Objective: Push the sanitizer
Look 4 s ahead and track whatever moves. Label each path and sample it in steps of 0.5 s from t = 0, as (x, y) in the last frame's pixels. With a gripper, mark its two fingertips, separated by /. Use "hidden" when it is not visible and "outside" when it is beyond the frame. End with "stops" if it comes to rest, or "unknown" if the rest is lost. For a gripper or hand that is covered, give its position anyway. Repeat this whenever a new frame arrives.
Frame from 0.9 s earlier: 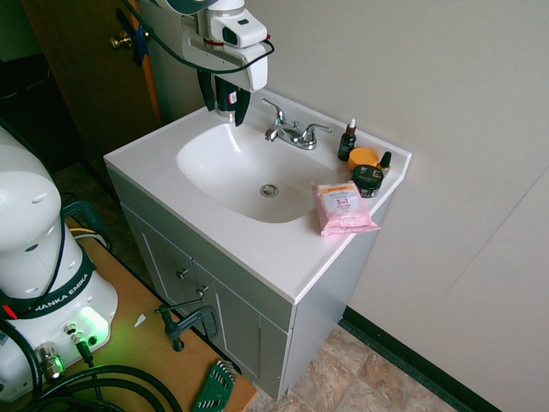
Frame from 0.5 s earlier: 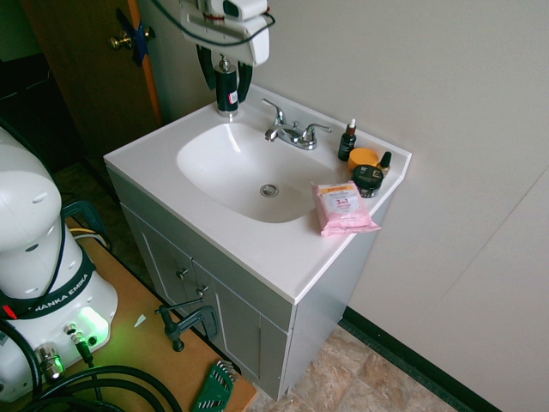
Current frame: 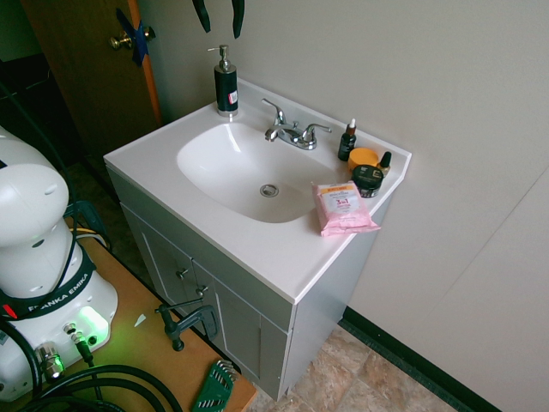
gripper: (240, 34)/(213, 28) (235, 4)/(213, 1) outside (224, 19)/(223, 19) (217, 40)/(217, 40) (223, 37)/(223, 37) (227, 40)/(227, 40) (227, 43)/(227, 43) (226, 34)/(226, 34)

